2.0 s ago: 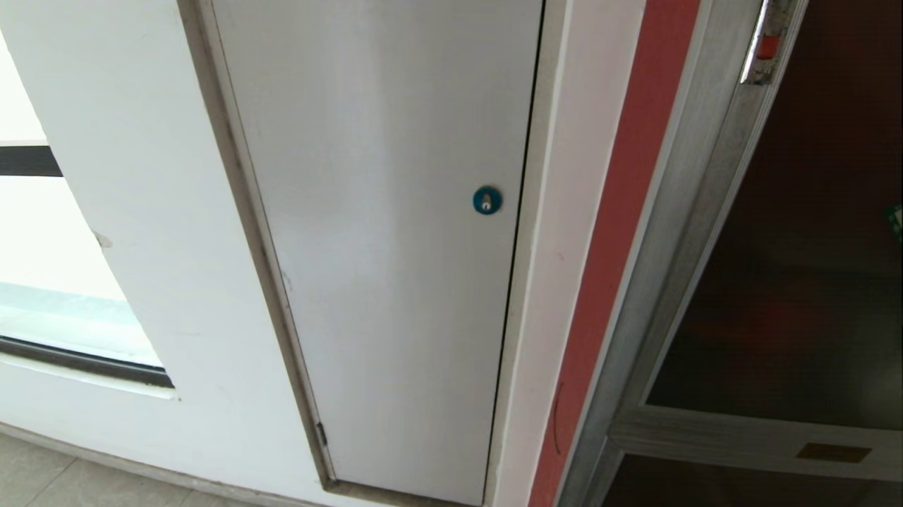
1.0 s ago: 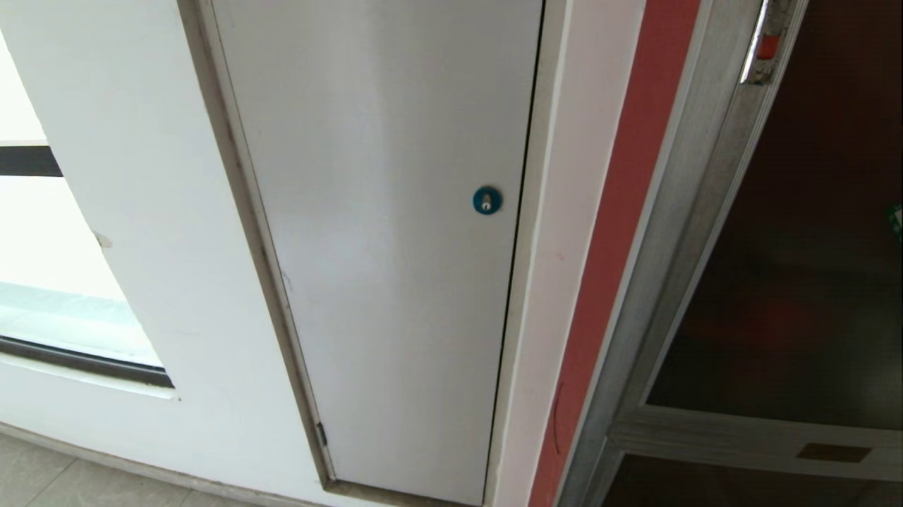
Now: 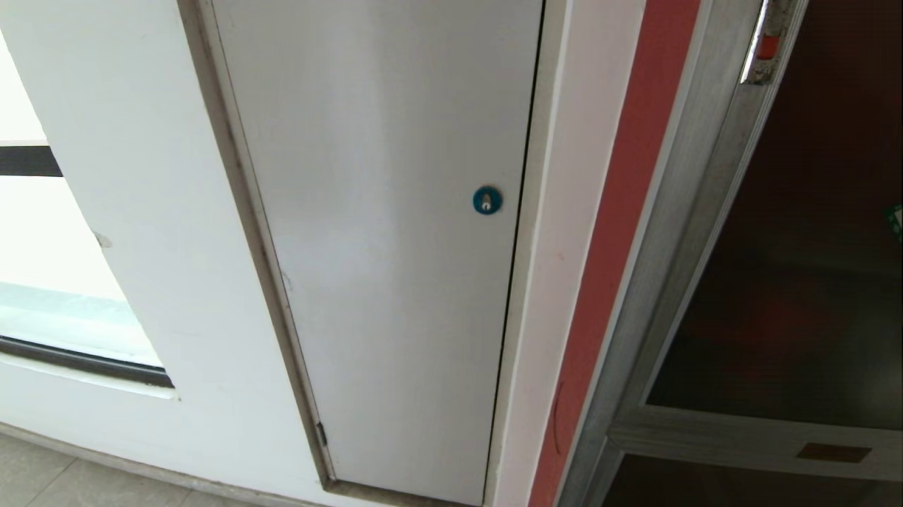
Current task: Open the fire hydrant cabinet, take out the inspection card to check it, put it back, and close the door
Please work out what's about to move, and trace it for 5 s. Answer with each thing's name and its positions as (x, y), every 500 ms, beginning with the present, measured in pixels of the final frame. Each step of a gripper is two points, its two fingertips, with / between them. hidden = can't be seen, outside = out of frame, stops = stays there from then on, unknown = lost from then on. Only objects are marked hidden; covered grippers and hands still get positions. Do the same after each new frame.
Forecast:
robot's right gripper: outside outside outside (821, 29)/(822, 30) (785, 53)/(786, 53) (767, 63)/(768, 64) (777, 59)/(778, 60) (776, 71)/(777, 72) (809, 81)/(810, 83) (869, 114)/(870, 115) (853, 70)/(855, 71)

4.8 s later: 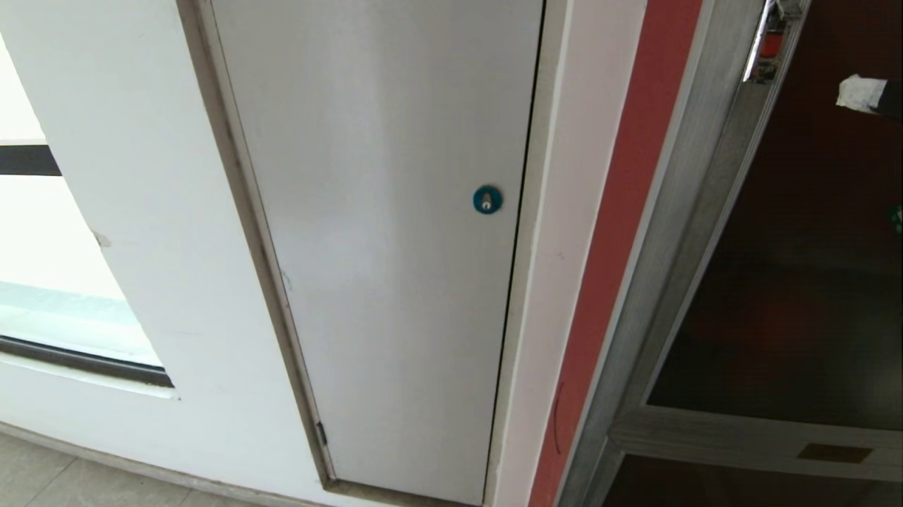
robot's right gripper: (853, 100)/(855, 101) (847, 55)/(849, 55) (824, 52)/(827, 52) (774, 36)/(847, 41) (769, 34)/(877, 40) (751, 30)/(869, 37) (746, 24)/(867, 32) (768, 27)/(846, 33) (799, 32)/(810, 33) (810, 27)/(822, 28) (849, 16)/(862, 18)

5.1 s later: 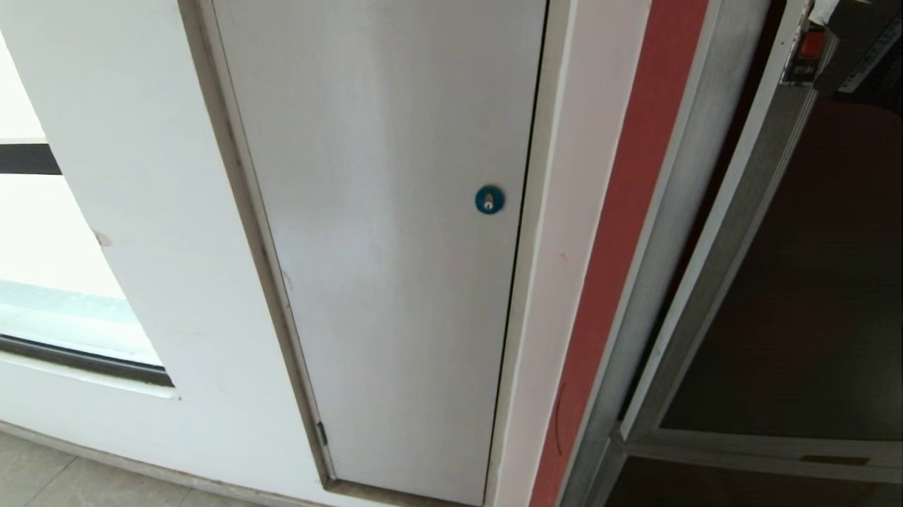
metal-framed glass cabinet door: (806, 279) (814, 293) stops
robot's right gripper: (858, 15)/(870, 16) outside outside (895, 31)/outside (897, 108)/outside outside outside outside outside outside outside

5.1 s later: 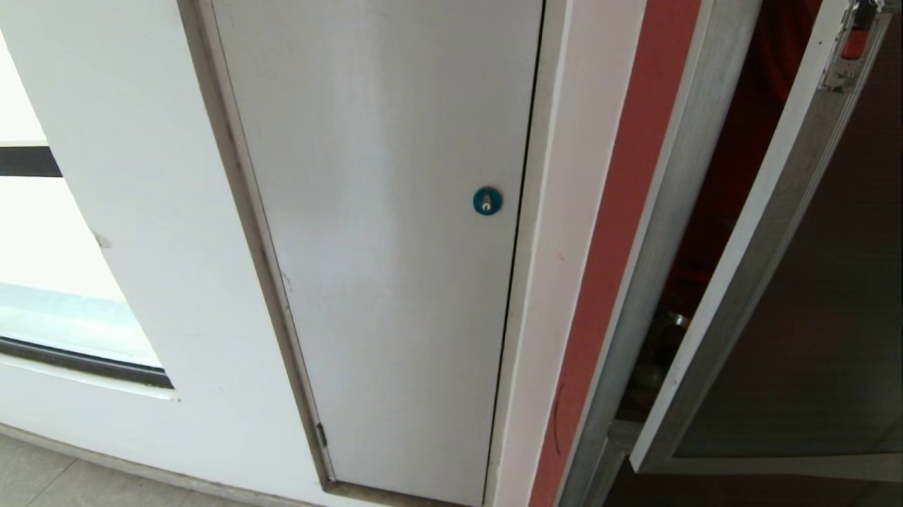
metal-framed glass cabinet door: (814, 294) (814, 294) (814, 294) (814, 294) (814, 294) (814, 294) (814, 294) (814, 294) (814, 294) (815, 297) (820, 315)
robot's left gripper: outside outside outside (361, 255)/(363, 256) (528, 216)/(531, 217) (601, 239)/(604, 240) (659, 264)/(663, 265) (680, 291)/(683, 293) (687, 305)/(690, 307) (712, 311)/(715, 313) (732, 332)/(736, 334)

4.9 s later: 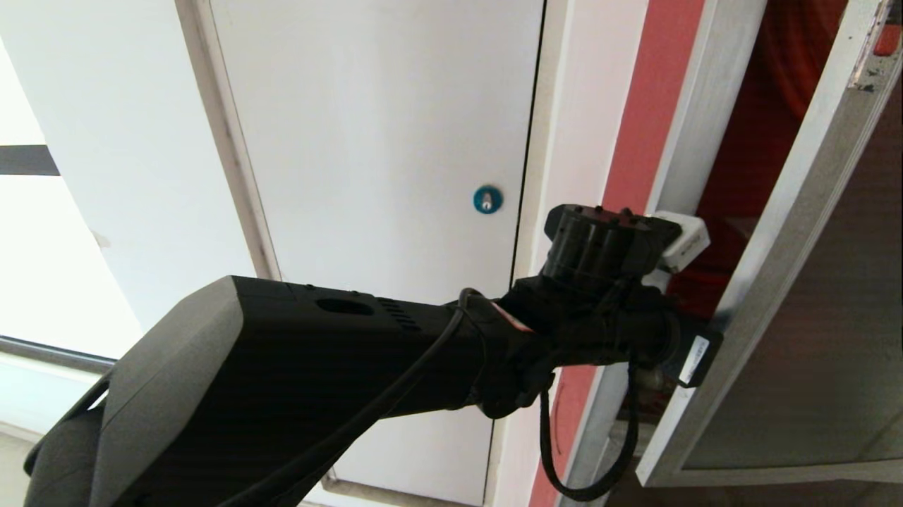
metal-framed glass cabinet door: (818, 308) (829, 356) (850, 412) (875, 465) hidden hidden hidden hidden hidden hidden hidden
robot's left gripper: (729, 326)/(733, 328) (757, 346)/(761, 349) (814, 377)/(819, 380) (897, 434)/outside outside outside (780, 405)/(785, 408) (535, 326)/(537, 328) (361, 301)/(363, 302) (255, 275)/(257, 276) (128, 286)/(130, 287)

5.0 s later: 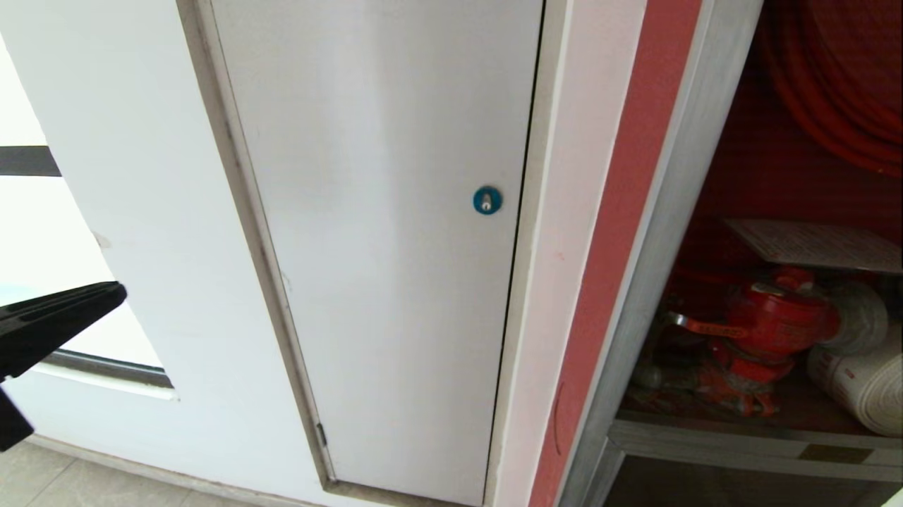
metal-framed glass cabinet door: hidden hidden hidden hidden hidden hidden hidden hidden hidden (823, 262) (794, 213)
robot's left gripper: (128, 286)/(130, 287) outside outside outside outside stops

